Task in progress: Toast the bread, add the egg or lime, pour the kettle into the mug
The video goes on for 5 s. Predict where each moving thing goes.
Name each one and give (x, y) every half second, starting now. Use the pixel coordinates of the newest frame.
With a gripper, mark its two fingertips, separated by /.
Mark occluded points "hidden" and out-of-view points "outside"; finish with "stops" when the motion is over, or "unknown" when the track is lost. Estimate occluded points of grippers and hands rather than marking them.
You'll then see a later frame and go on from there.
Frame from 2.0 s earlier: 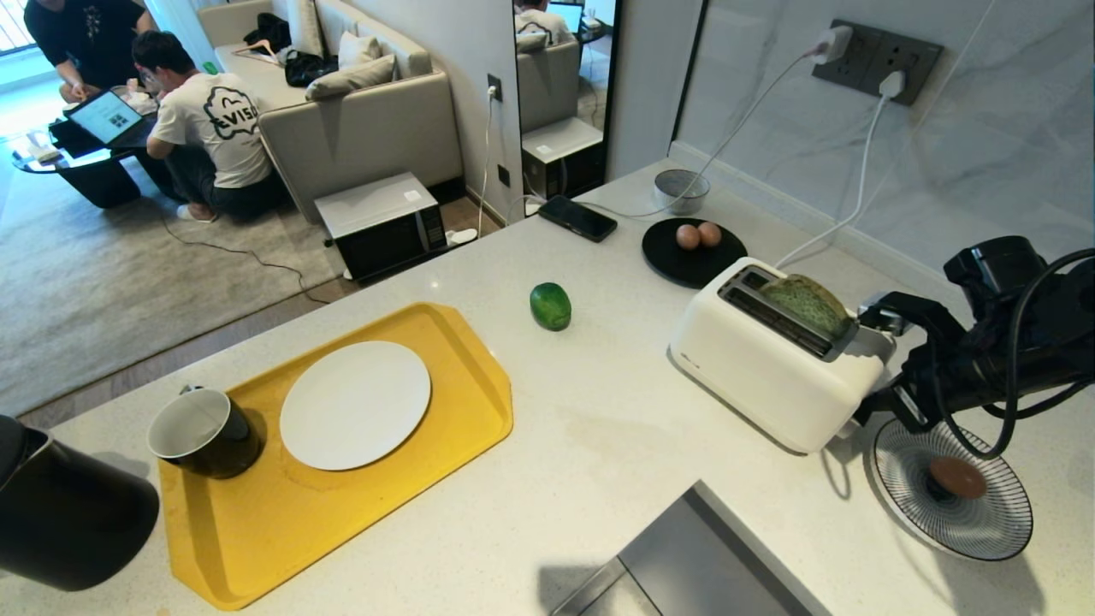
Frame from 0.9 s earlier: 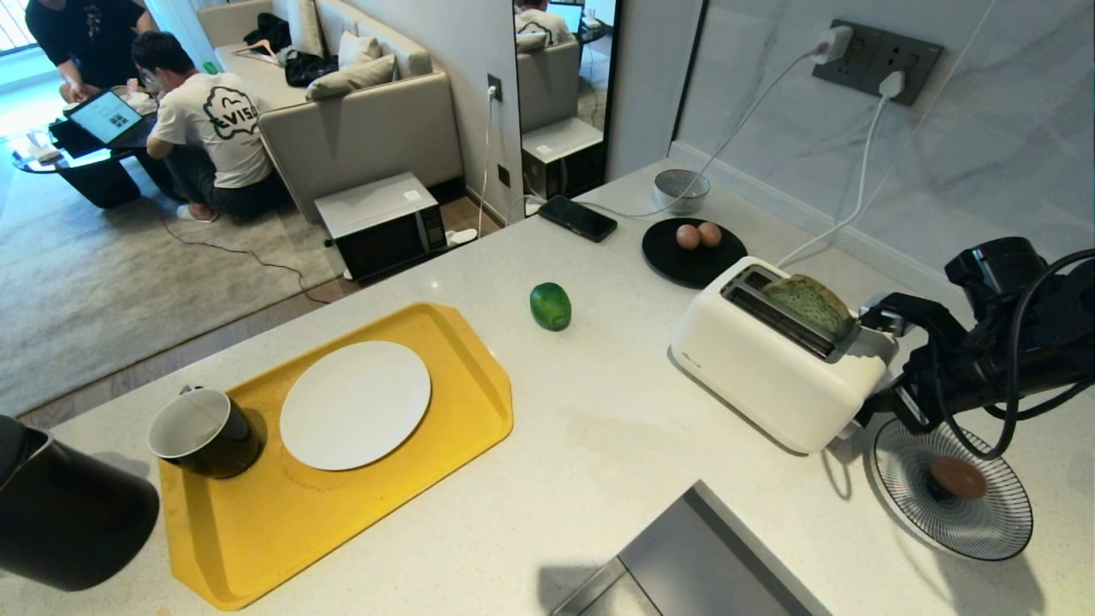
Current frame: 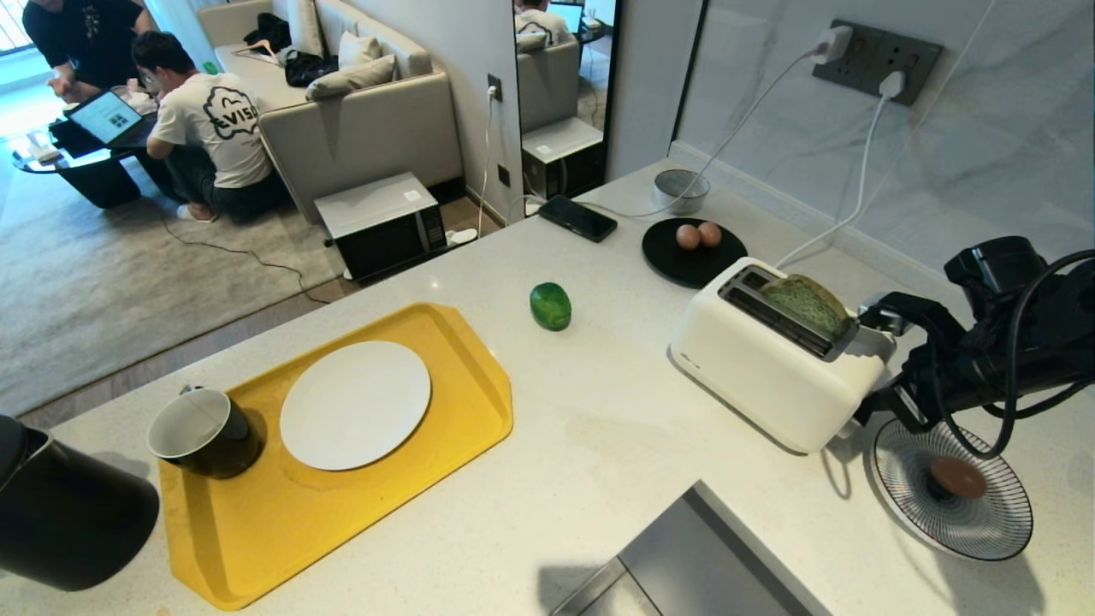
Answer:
black toaster lever: (861, 414) (861, 414) (861, 415) (862, 415) (863, 416) (863, 417) (864, 417) (866, 414) (870, 409) (876, 402) (884, 393)
robot's right gripper: (870, 404)/(871, 404) (870, 405)/(871, 404) (871, 405)/(872, 405) (871, 404)/(872, 404) (871, 404)/(872, 404) (871, 405)/(872, 404) (871, 405)/(872, 404) (872, 405)/(872, 405) (873, 404)/(874, 403) (911, 387)/(912, 387) (978, 361)/(979, 360)

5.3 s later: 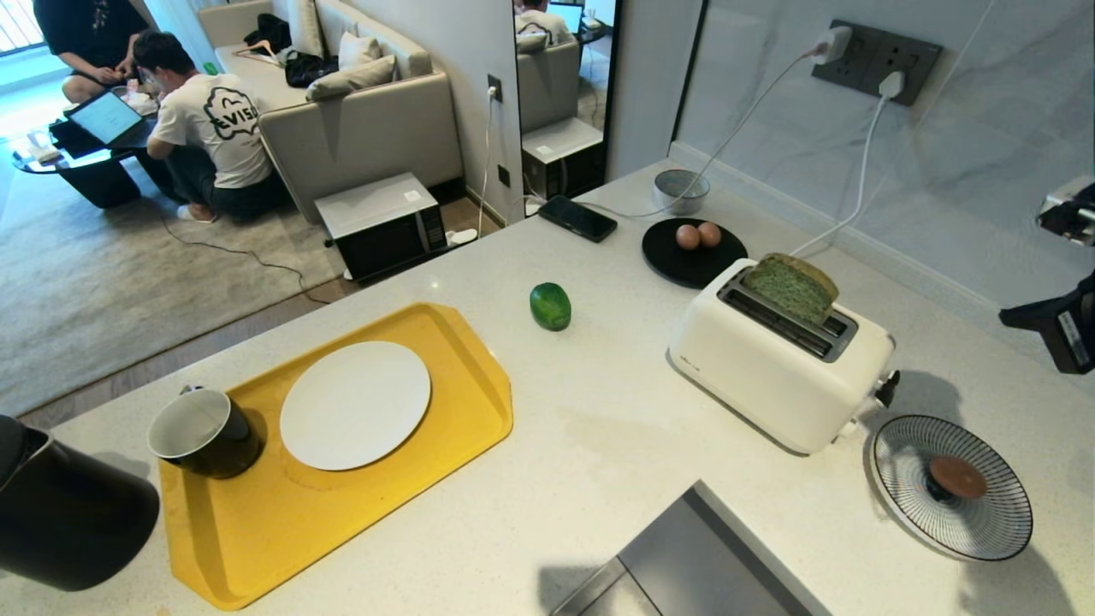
green bread slice: (784, 303) (784, 303) (784, 303) (784, 303) (784, 303) (783, 304) (783, 301) (808, 277) (898, 209) (966, 178) (1004, 175)
black toaster lever: (888, 388) (888, 388) (888, 388) (888, 388) (888, 388) (888, 388) (889, 388) (892, 387) (892, 387) (969, 423) hidden
robot's right gripper: (1004, 316)/(1006, 316) (968, 290)/(1007, 267) (892, 279)/(949, 244) (835, 295)/(897, 273) (799, 302)/(859, 281) (793, 302)/(832, 287) (805, 296)/(806, 295) (831, 275)/(833, 274) (938, 206)/(940, 205) (1048, 163)/(1051, 162) (1078, 171)/(1082, 169)

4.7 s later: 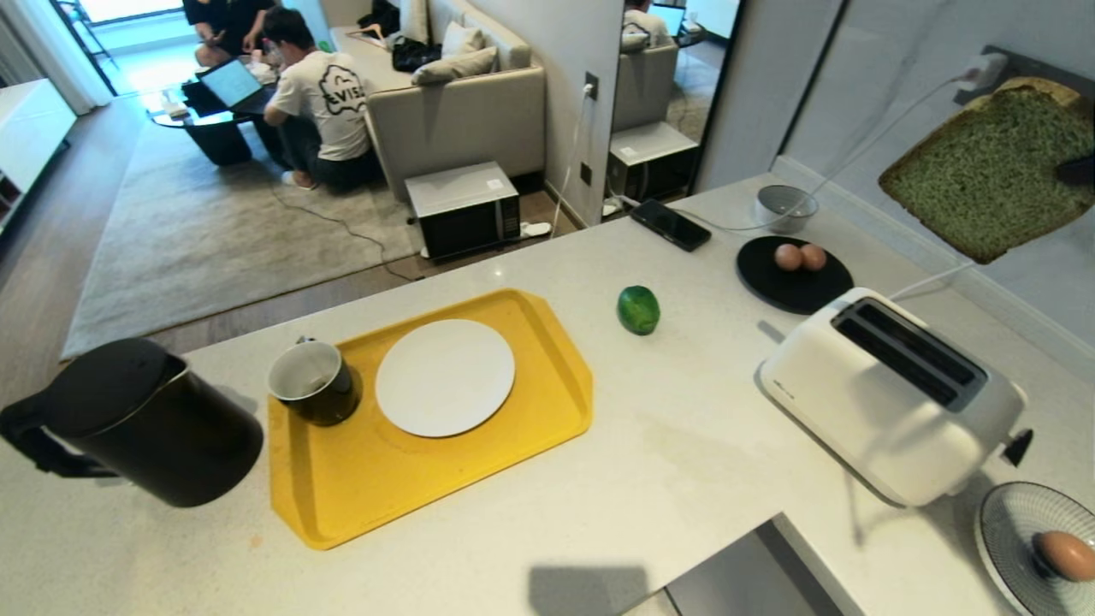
green bread slice: (992, 171) (1008, 181) (945, 201) (811, 230) (718, 292) (630, 351) (622, 355) (639, 354) stops
robot's right gripper: (1066, 168)/(1070, 166) (1082, 178)/(1085, 176) (1048, 202)/(1050, 200) (830, 237)/(832, 235) (685, 316)/(688, 315) (647, 342)/(650, 342) (634, 346)/(636, 345) (657, 346)/(659, 346) (672, 348)/(674, 347) (674, 352)/(676, 352) (679, 338)/(681, 337)

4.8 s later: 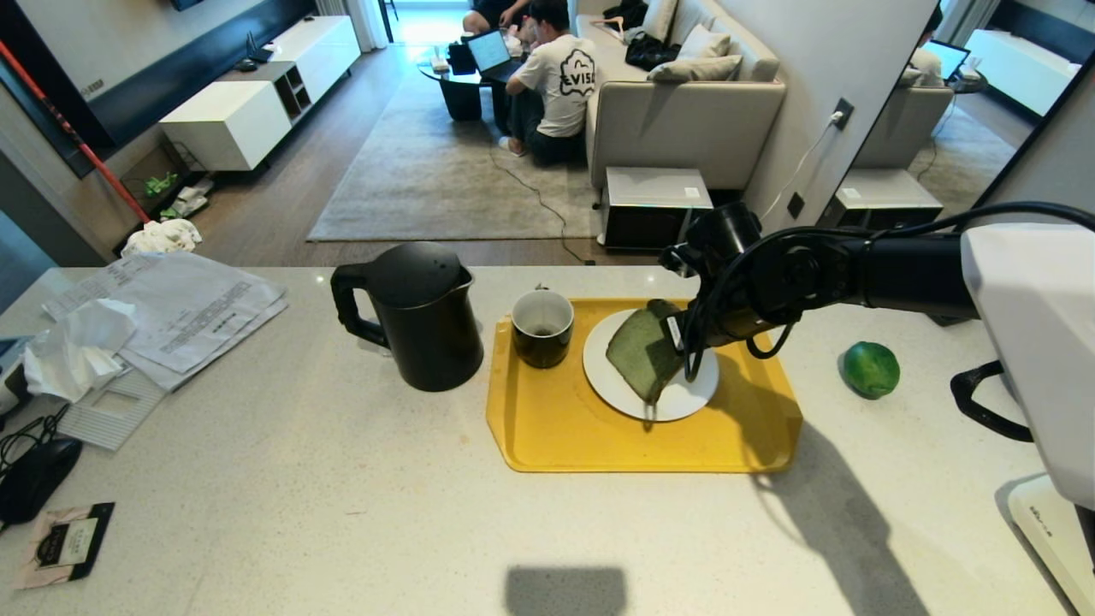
robot's right gripper: (678, 337)/(680, 336) (679, 342)/(681, 341) (668, 351)/(693, 342) (664, 337)/(712, 319) (683, 321)/(735, 302) (804, 245)/(806, 244) (1040, 242)/(1042, 241) outside outside outside outside

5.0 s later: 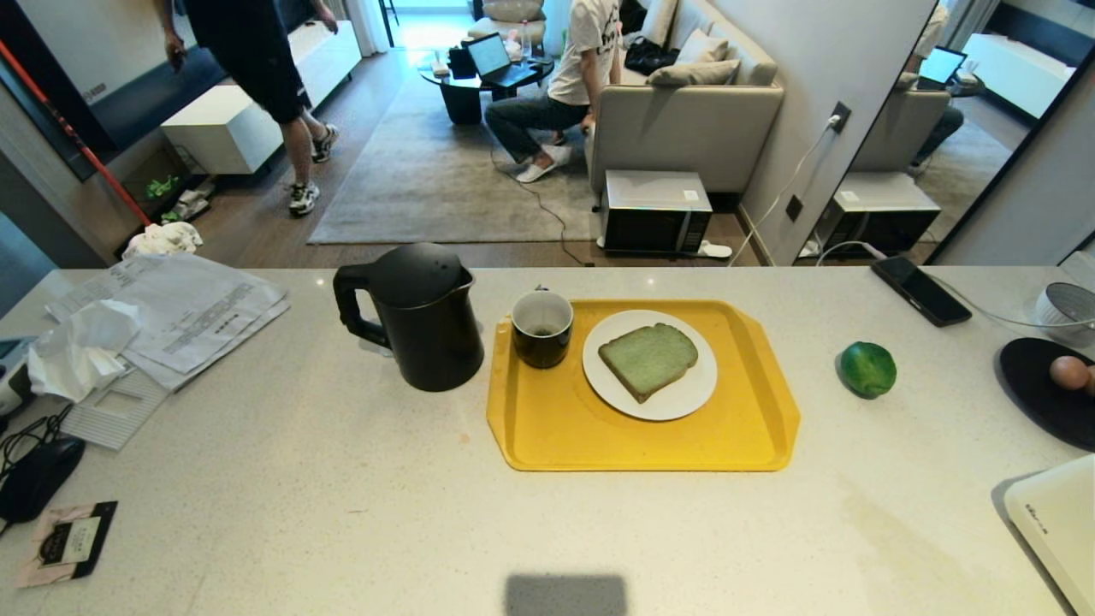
green bread slice: (648, 359) (644, 359) (585, 354) (452, 369) (310, 419) (243, 451) (202, 472) stops
black toaster lever: hidden hidden hidden (1015, 445) (839, 370) (763, 345) (720, 334) stops
robot's right gripper: outside outside outside outside outside outside outside outside outside (970, 366)/(990, 352) (886, 376)/(923, 343)

